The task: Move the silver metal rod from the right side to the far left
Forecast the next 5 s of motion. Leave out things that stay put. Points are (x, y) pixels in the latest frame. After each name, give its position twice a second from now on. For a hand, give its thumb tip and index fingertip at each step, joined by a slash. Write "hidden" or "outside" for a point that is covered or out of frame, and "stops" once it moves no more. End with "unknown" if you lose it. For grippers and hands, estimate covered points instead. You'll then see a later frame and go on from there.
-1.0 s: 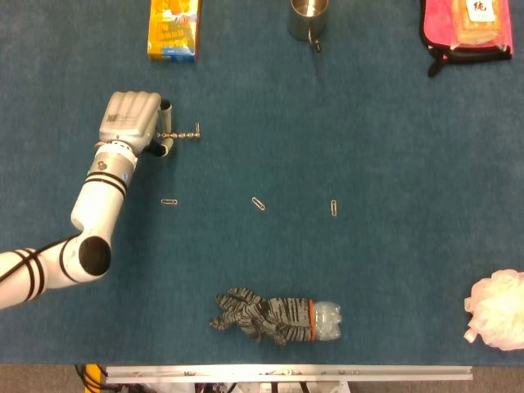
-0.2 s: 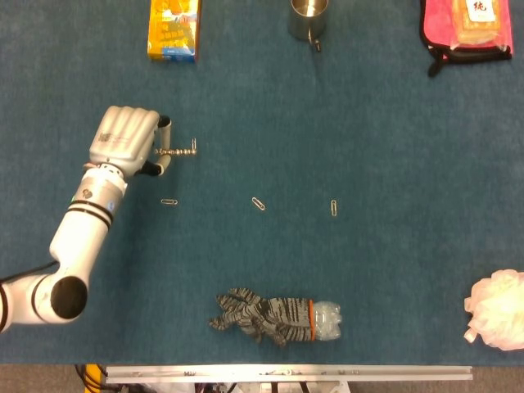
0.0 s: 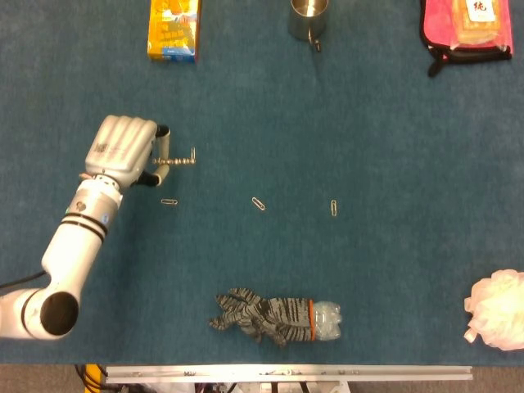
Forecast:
silver beaded metal rod: (174, 161) (170, 185) (161, 196) (151, 197) (120, 199) (98, 201) (88, 203) (72, 185) (57, 169) (53, 167) (53, 167)
silver paper clip: (193, 154) (189, 178) (178, 190) (168, 191) (138, 191) (115, 192) (105, 193) (89, 174) (77, 170) (75, 177) (75, 177)
silver paper clip: (169, 201) (169, 201) (169, 201) (163, 199) (133, 199) (111, 200) (100, 201) (85, 183) (71, 180) (67, 187) (67, 187)
white five-fingered robot hand: (165, 165)/(164, 158) (161, 189)/(161, 182) (152, 201)/(152, 192) (143, 201)/(142, 194) (113, 203)/(112, 196) (91, 206)/(90, 197) (81, 207)/(79, 199) (66, 190)/(63, 182) (46, 181)/(36, 138) (30, 184)/(18, 126) (23, 185)/(11, 135)

